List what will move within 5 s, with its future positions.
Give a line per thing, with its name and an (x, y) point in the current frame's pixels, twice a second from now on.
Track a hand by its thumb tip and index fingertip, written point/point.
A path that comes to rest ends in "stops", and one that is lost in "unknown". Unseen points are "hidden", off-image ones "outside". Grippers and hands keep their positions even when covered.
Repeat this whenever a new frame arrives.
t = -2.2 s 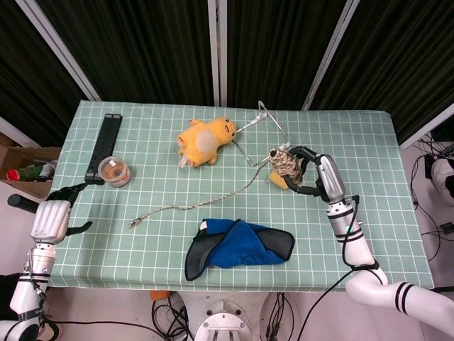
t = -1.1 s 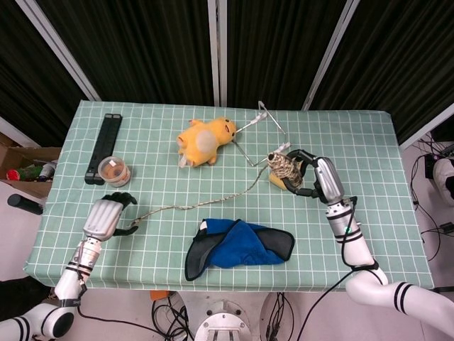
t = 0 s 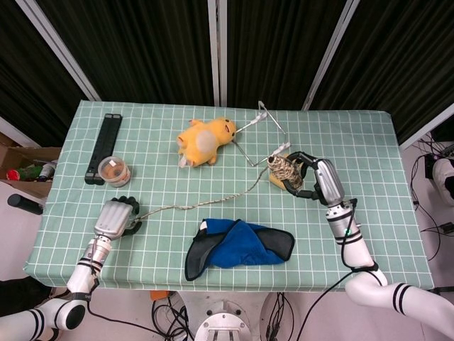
spool of braided rope: (281, 169) (282, 169) (282, 170) (277, 171) (256, 172) (242, 166) (232, 167) (221, 176) (211, 191) (211, 204) (220, 203)
left robot hand: (140, 223)/(137, 212) (138, 221)/(136, 215) (136, 218)/(134, 214) (129, 209)/(128, 204) (119, 199)/(118, 193) (139, 190)/(139, 184) (177, 177)/(176, 169) (221, 151)/(220, 142) (229, 120)/(225, 112) (173, 98)/(168, 91) (151, 111)/(145, 106)
right robot hand: (284, 180)/(287, 158) (285, 180)/(287, 158) (286, 181)/(288, 159) (280, 183)/(282, 160) (258, 182)/(260, 161) (245, 176)/(246, 156) (235, 176)/(236, 157) (222, 184)/(222, 165) (210, 199)/(209, 178) (218, 217)/(213, 191) (229, 217)/(223, 190)

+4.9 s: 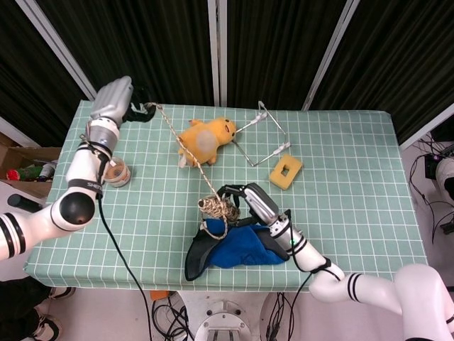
spool of braided rope: (216, 206) (233, 190) (253, 174) (267, 163) (265, 156) (249, 152) (222, 160) (210, 168) (201, 190) (195, 202) (194, 212)
left robot hand: (154, 107)/(148, 103) (137, 124)/(133, 119) (114, 136)/(112, 130) (107, 143)/(104, 137) (121, 157)/(119, 151) (150, 181)/(148, 175) (190, 186)/(188, 178) (230, 169)/(229, 162) (240, 141)/(237, 134) (214, 122)/(211, 116) (178, 112)/(174, 106)
right robot hand: (226, 220)/(219, 193) (240, 204)/(239, 177) (259, 193)/(259, 161) (270, 180)/(273, 152) (267, 170)/(271, 146) (251, 165)/(255, 142) (225, 171)/(227, 150) (212, 180)/(212, 159) (200, 201)/(199, 174) (198, 213)/(193, 187) (202, 224)/(194, 198)

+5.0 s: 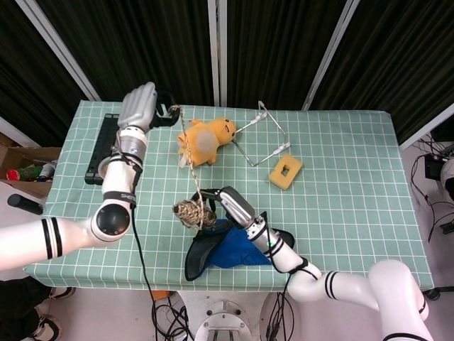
spool of braided rope: (194, 212) (208, 191) (223, 170) (237, 157) (252, 141) (243, 139) (223, 146) (205, 157) (188, 174) (188, 190) (189, 200)
left robot hand: (178, 112)/(174, 106) (153, 121)/(149, 116) (133, 141)/(129, 136) (139, 159)/(135, 154) (135, 164)/(132, 159) (146, 166)/(143, 160) (168, 168)/(165, 163) (206, 174)/(204, 167) (239, 175)/(238, 168) (228, 147)/(226, 141) (214, 127)/(211, 122)
right robot hand: (202, 224)/(194, 198) (217, 208)/(212, 177) (228, 186)/(228, 156) (240, 172)/(242, 144) (253, 155)/(258, 131) (244, 152)/(249, 129) (225, 158)/(228, 134) (209, 170)/(206, 145) (195, 186)/(192, 162) (192, 202)/(189, 176) (194, 212)/(190, 186)

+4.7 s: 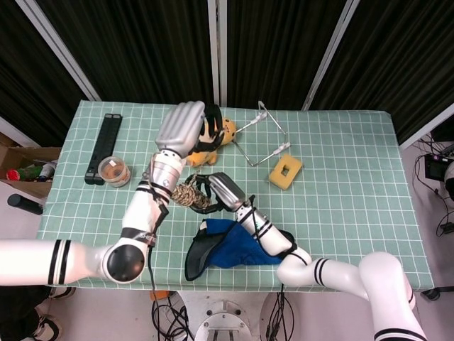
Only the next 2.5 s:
spool of braided rope: (189, 195) (189, 203) (196, 201) (209, 184) (221, 168) (231, 155)
left robot hand: (222, 134)/(220, 128) (209, 123)/(206, 119) (189, 130)/(186, 126) (169, 143)/(166, 139) (143, 141)/(137, 119) (123, 139)/(113, 104)
right robot hand: (192, 207)/(189, 180) (195, 216)/(190, 189) (201, 215)/(197, 185) (215, 200)/(213, 170) (226, 183)/(227, 154) (236, 170)/(238, 141)

